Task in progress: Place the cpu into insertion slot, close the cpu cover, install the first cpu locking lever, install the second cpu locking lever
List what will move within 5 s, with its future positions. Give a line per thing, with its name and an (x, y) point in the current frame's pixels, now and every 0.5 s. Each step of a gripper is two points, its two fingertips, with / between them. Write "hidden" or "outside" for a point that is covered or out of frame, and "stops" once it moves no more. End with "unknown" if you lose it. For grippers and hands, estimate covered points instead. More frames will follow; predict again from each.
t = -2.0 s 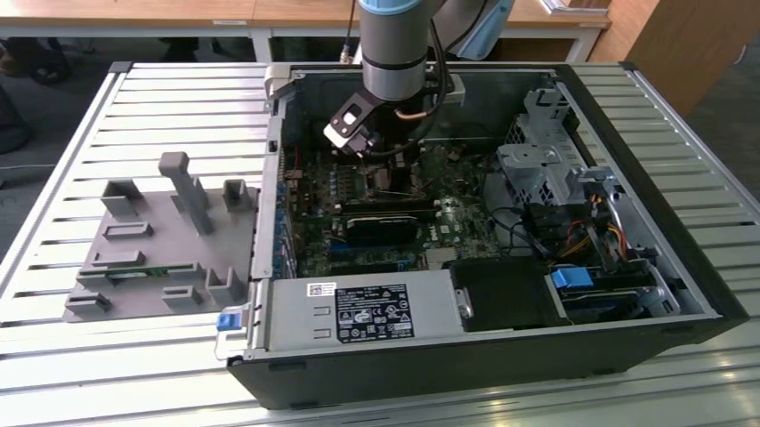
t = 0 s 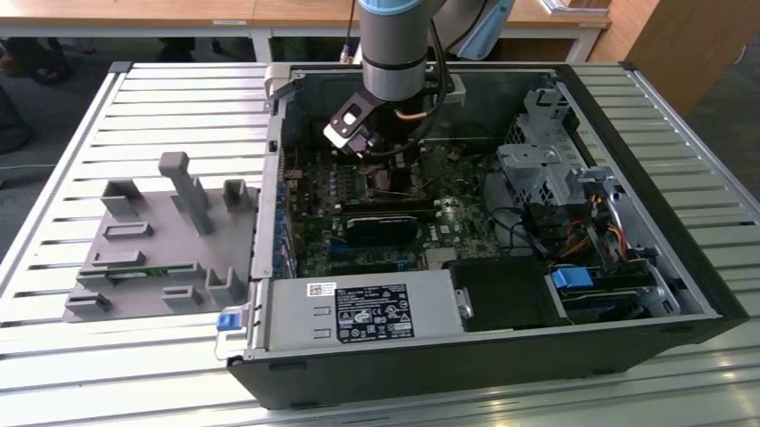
gripper: (402, 211)/(396, 187) (402, 211)/(396, 186) (402, 209)/(396, 184) (402, 205)/(396, 183) (401, 199)/(398, 186) (400, 193)/(399, 190) (399, 191)/(399, 191) (399, 190)/(399, 190) (400, 190)/(399, 189) (400, 188)/(400, 187) (400, 183)/(400, 183)

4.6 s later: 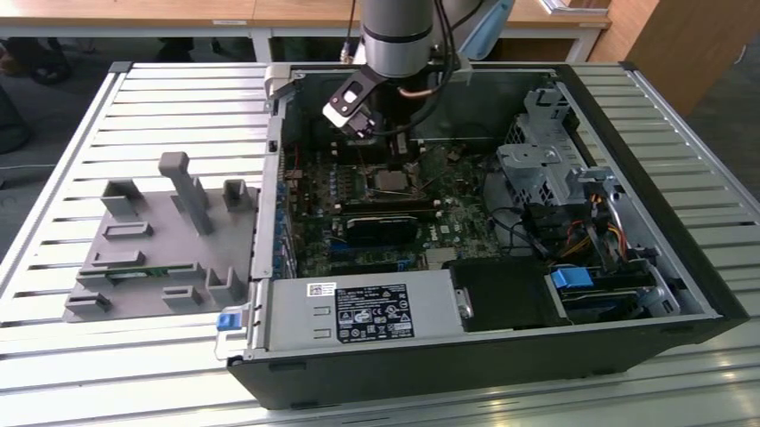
gripper: (400, 187)/(400, 186) (400, 182)/(400, 182) (401, 176)/(400, 175) (401, 165)/(401, 165) (401, 164)/(401, 164) (402, 169)/(402, 168) (405, 171)/(405, 170) (419, 169)/(419, 169) (427, 168)/(427, 168) (431, 166)/(431, 166) (442, 166)/(442, 166)

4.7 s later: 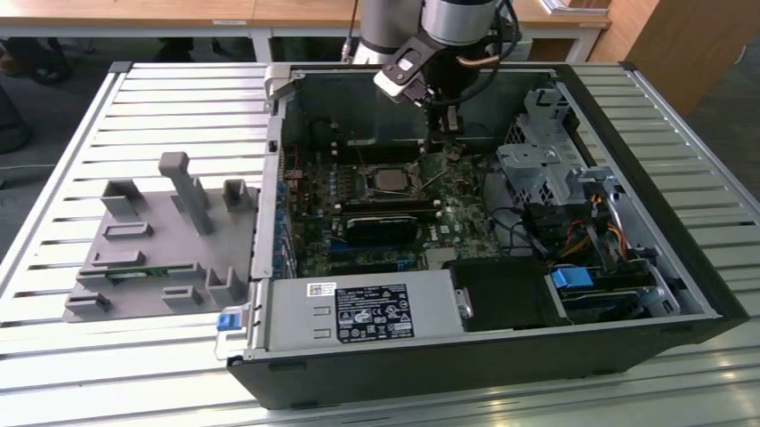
gripper: (437, 166)/(437, 166) (444, 166)/(444, 166) (447, 167)/(447, 166) (449, 167)/(449, 167) (452, 166)/(452, 166) (457, 165)/(456, 165) (461, 165)/(461, 164) (464, 165)/(464, 165) (464, 168)/(464, 167) stops

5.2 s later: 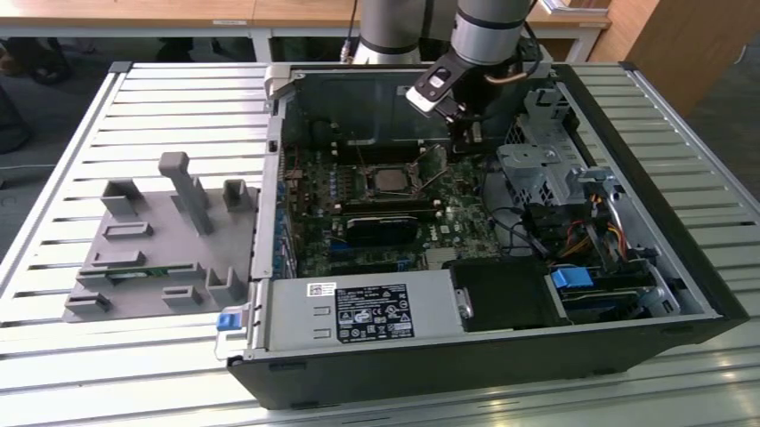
metal CPU socket cover: (431, 165) (426, 164) (421, 164) (411, 167) (395, 174) (392, 177) stops
gripper: (460, 173)/(459, 173) (451, 175)/(451, 174) (442, 176)/(442, 176) (433, 178)/(433, 178) (425, 180)/(425, 179) (419, 181)/(419, 181) (415, 183)/(415, 182) (411, 183)/(411, 183) (408, 184)/(408, 183) stops

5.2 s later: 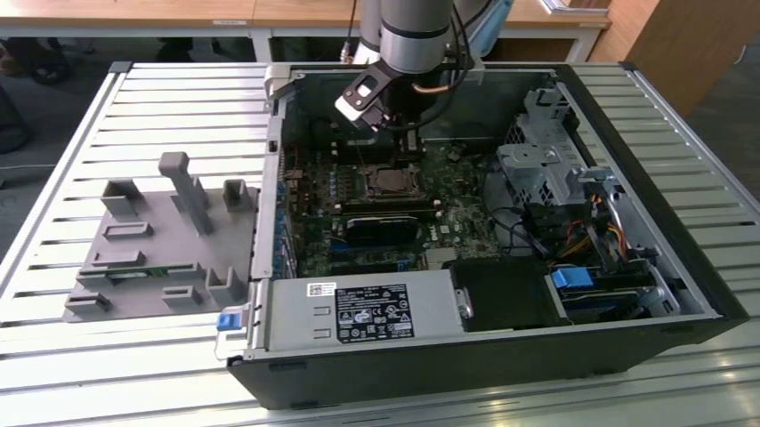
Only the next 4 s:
gripper: (405, 184)/(405, 184) (404, 184)/(404, 184) (405, 182)/(405, 182) (405, 179)/(405, 179) (405, 172)/(405, 172) (406, 163)/(406, 163) stops

